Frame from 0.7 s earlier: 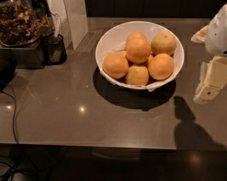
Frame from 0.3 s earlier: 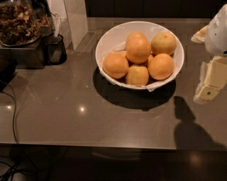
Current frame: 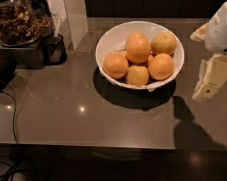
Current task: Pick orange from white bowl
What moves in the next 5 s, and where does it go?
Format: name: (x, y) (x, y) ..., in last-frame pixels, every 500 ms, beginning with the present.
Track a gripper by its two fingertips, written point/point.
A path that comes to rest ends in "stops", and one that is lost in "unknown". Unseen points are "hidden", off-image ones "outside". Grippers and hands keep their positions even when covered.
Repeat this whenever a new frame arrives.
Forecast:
robot gripper: (198, 99)/(192, 37) (179, 86)/(171, 30) (166, 78)/(157, 25) (157, 72)/(149, 22) (150, 65)/(143, 21) (145, 61)/(139, 21) (144, 63)/(137, 20) (143, 64)/(137, 24) (142, 64)/(136, 29) (141, 66)/(137, 33) (141, 68)/(139, 37)

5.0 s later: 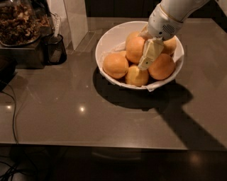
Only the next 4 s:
orange: (138, 50) (138, 50) (138, 50) (141, 49) (148, 44) (156, 34) (172, 28) (191, 33) (209, 50)
robot gripper: (141, 68)/(139, 37) (139, 64)/(139, 39) (138, 63)/(139, 39) (140, 61)/(143, 38) (145, 57)/(150, 32) (154, 48)/(157, 22) (172, 44)/(173, 14) (190, 50)/(191, 16) (205, 68)/(207, 34)

